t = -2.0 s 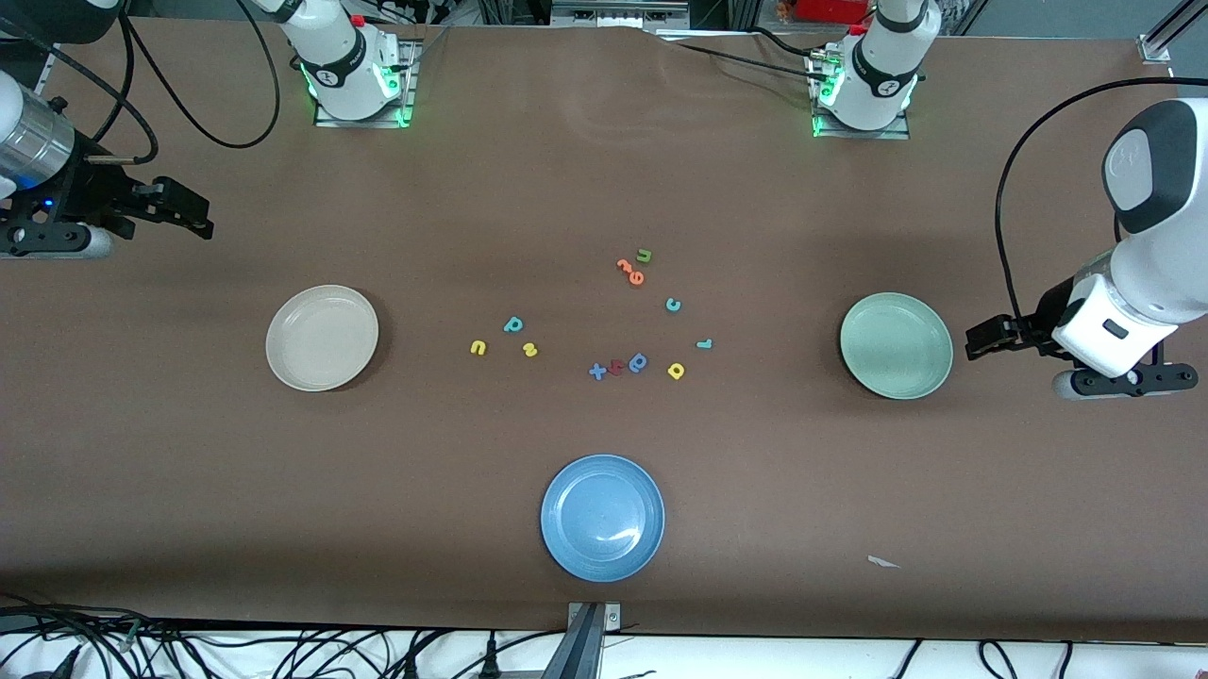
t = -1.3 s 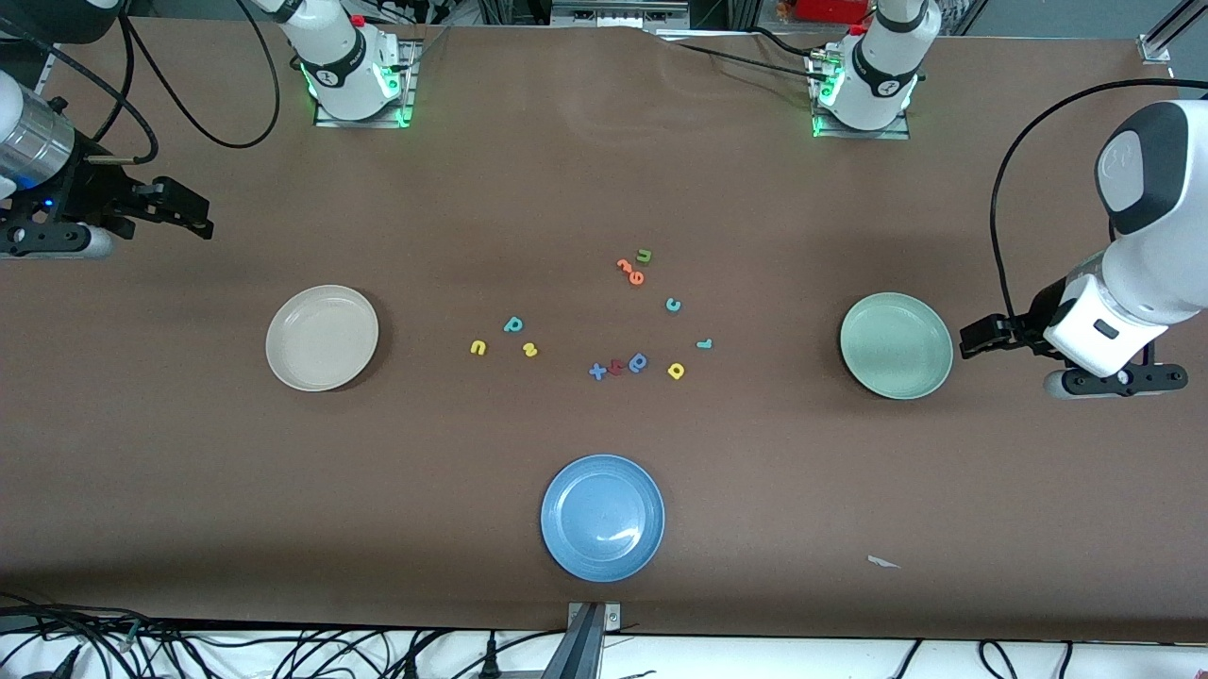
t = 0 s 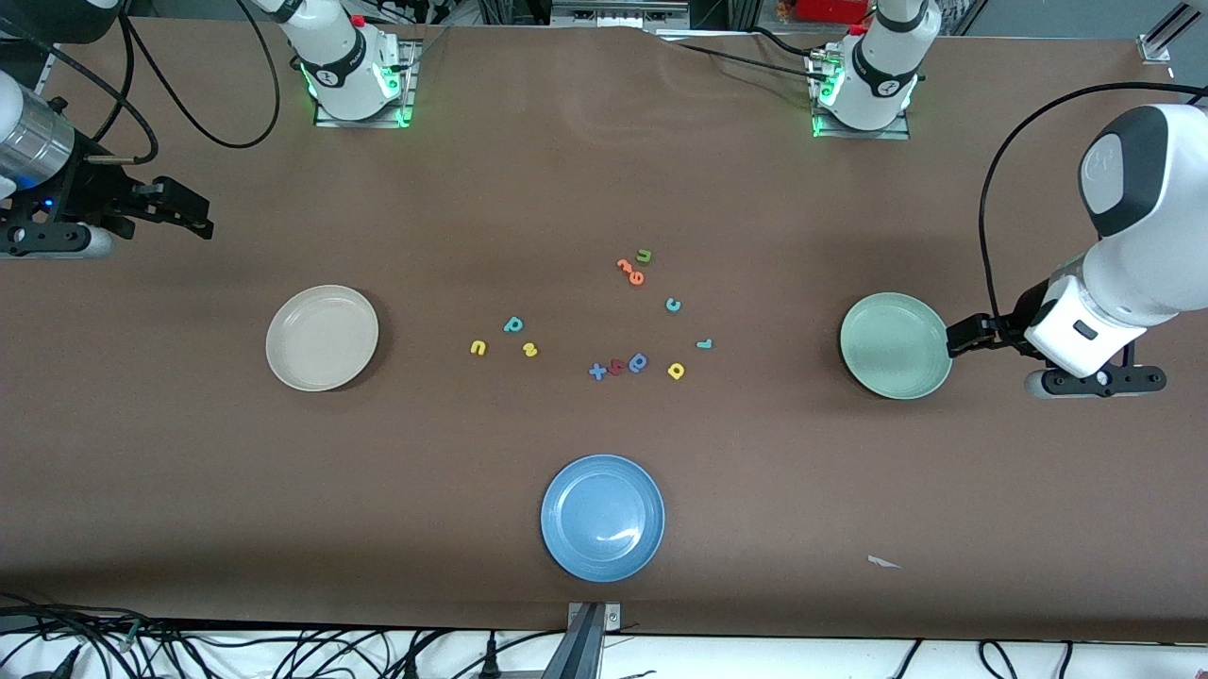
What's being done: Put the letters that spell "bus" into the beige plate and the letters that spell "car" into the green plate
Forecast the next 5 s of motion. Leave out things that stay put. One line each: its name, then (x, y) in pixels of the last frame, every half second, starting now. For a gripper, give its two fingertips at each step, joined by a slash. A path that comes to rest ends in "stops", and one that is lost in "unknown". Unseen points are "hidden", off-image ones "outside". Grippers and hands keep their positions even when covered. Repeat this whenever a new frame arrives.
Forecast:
robot's left gripper: (952, 350)/(1018, 348) (946, 351)/(1011, 349) (945, 351)/(1010, 349) (933, 351)/(998, 349) (895, 346)/(958, 345) (902, 349)/(965, 347) (905, 350)/(969, 348) (906, 351)/(970, 348) (898, 349)/(960, 346) (811, 321)/(869, 318) (724, 316)/(774, 308)
robot's right gripper: (137, 233)/(207, 233) (137, 233)/(207, 233) (137, 233)/(208, 233) (137, 233)/(207, 233) (137, 233)/(208, 233) (136, 232)/(207, 232) (135, 230)/(207, 230) (135, 230)/(207, 230) (177, 240)/(247, 236) (319, 285)/(379, 273) (382, 314)/(434, 315)

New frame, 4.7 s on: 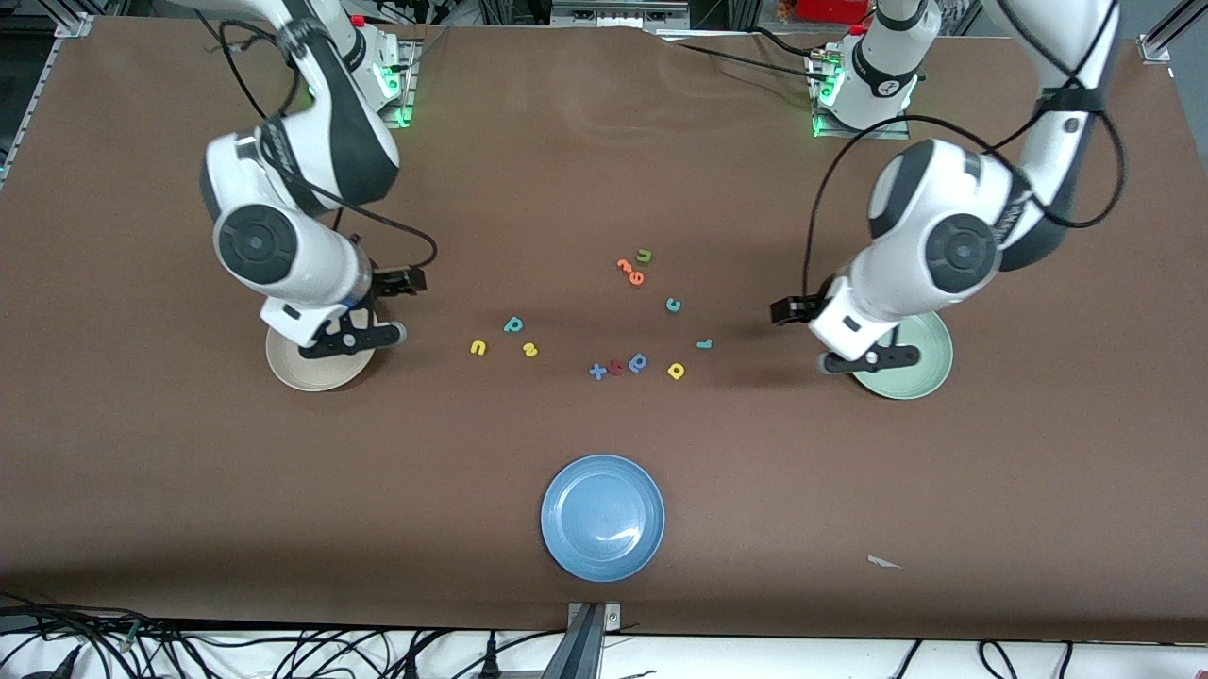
robot's left gripper: (778, 319)/(833, 314) (699, 312)/(746, 303) (669, 312)/(711, 301) (659, 310)/(697, 299) (659, 305)/(687, 297) (666, 304)/(680, 300) (675, 315)/(688, 311) (784, 335)/(799, 331) (861, 348)/(876, 346) (880, 354)/(902, 351) (840, 360)/(890, 350)
robot's right gripper: (352, 300)/(410, 290) (402, 319)/(452, 327) (444, 342)/(482, 356) (450, 339)/(481, 355) (459, 338)/(486, 353) (470, 344)/(481, 350) (436, 341)/(449, 345) (348, 333)/(361, 335) (331, 326)/(368, 330) (386, 325)/(438, 320) (414, 318)/(468, 304)

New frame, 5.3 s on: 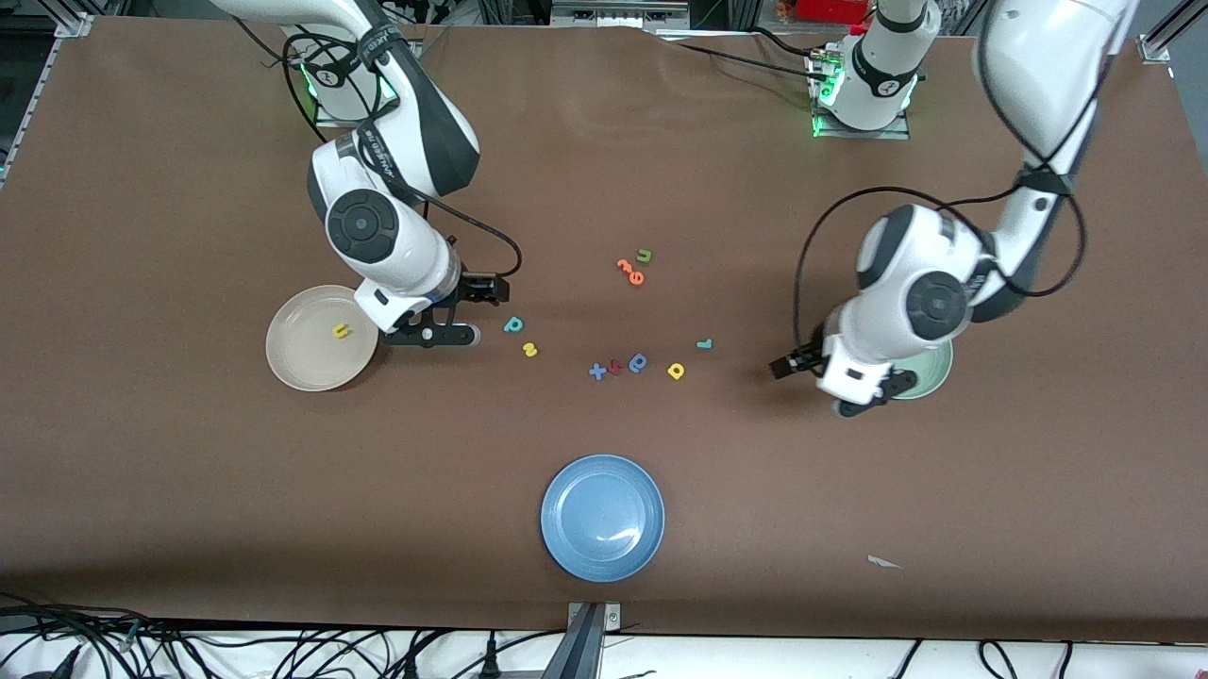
teal letter r: (704, 343) hidden hidden hidden hidden hidden hidden hidden hidden hidden (876, 353)
robot's left gripper: (781, 368)/(827, 347) (695, 353)/(736, 332) (699, 347)/(725, 334) (690, 344)/(717, 332) (692, 351)/(716, 340) (696, 352)/(710, 345) (770, 360)/(785, 353) (882, 362)/(898, 357) (885, 360)/(918, 353) (802, 369)/(850, 351) (703, 380)/(744, 354)
robot's right gripper: (438, 301)/(492, 300) (467, 312)/(508, 329) (508, 324)/(533, 345) (518, 343)/(543, 364) (521, 343)/(543, 362) (520, 345)/(540, 362) (522, 352)/(532, 361) (450, 333)/(463, 341) (357, 326)/(372, 330) (290, 332)/(308, 332) (302, 319)/(351, 324)

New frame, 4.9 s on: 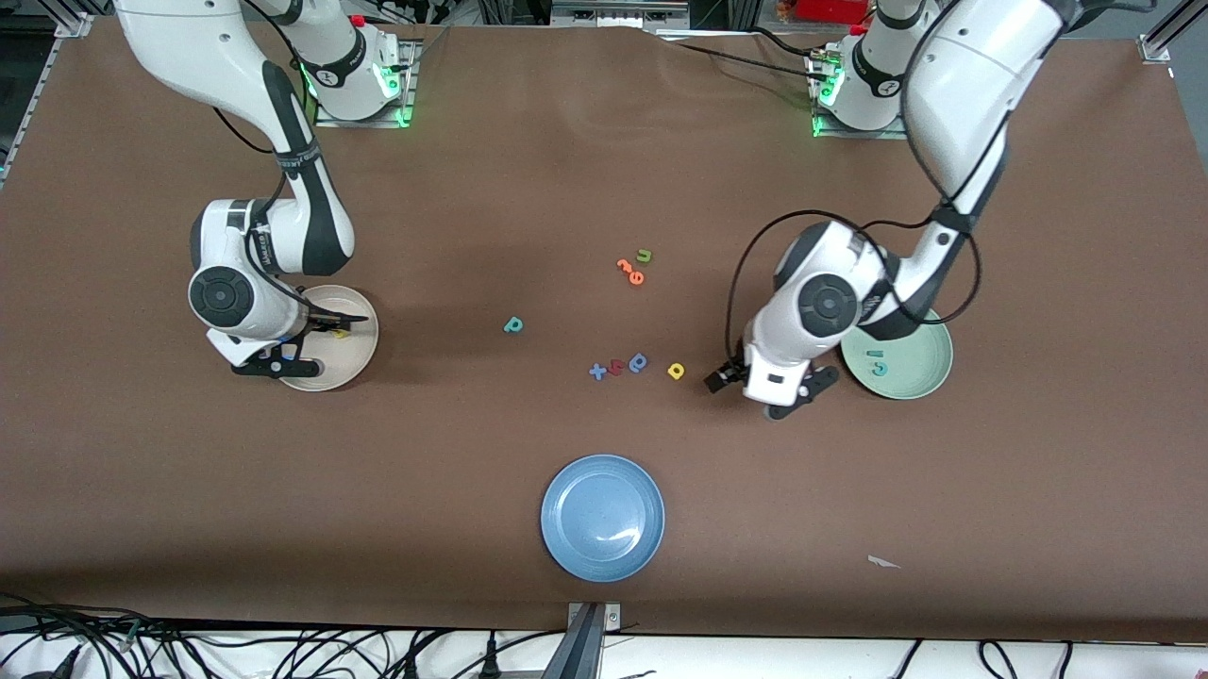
teal letter b: (513, 324) (513, 324) (513, 324) hidden hidden hidden hidden hidden (328, 347) stops
yellow letter a: (676, 370) hidden hidden hidden hidden hidden hidden (869, 354) (856, 346) stops
robot's left gripper: (718, 382)/(759, 355) (668, 386)/(706, 361) (656, 381)/(687, 359) (660, 378)/(682, 361) (678, 375)/(689, 366) (808, 365)/(822, 357) (870, 351)/(885, 346) (878, 353)/(909, 345) (917, 364)/(974, 352) (953, 353)/(1015, 341) (977, 345)/(1037, 335)
robot's right gripper: (290, 324)/(334, 326) (387, 309)/(431, 326) (474, 318)/(503, 333) (493, 317)/(518, 330) (501, 322)/(517, 331) (491, 329)/(503, 334) (383, 343)/(398, 345) (316, 347)/(331, 345) (304, 347)/(341, 343) (288, 322)/(342, 314) (285, 296)/(346, 281)

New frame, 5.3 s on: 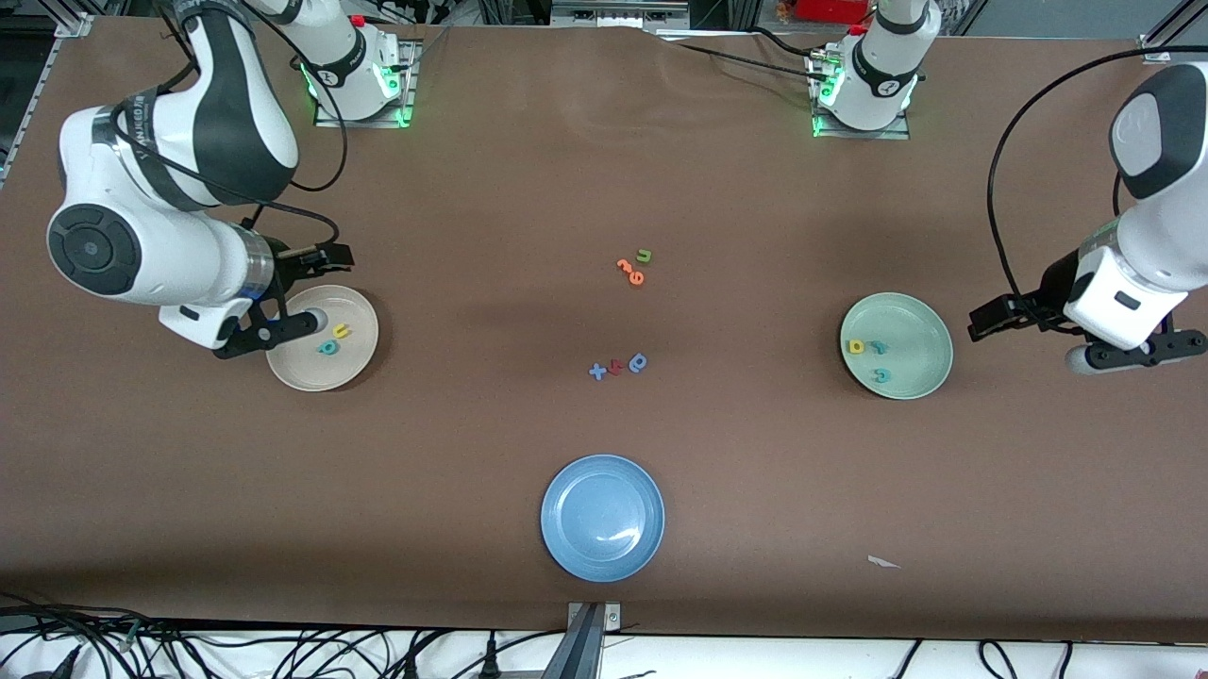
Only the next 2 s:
robot's right gripper: (286, 284)/(345, 266) (242, 273)/(305, 263) (122, 186)/(199, 181) (124, 199)/(196, 193) (132, 223)/(205, 217)

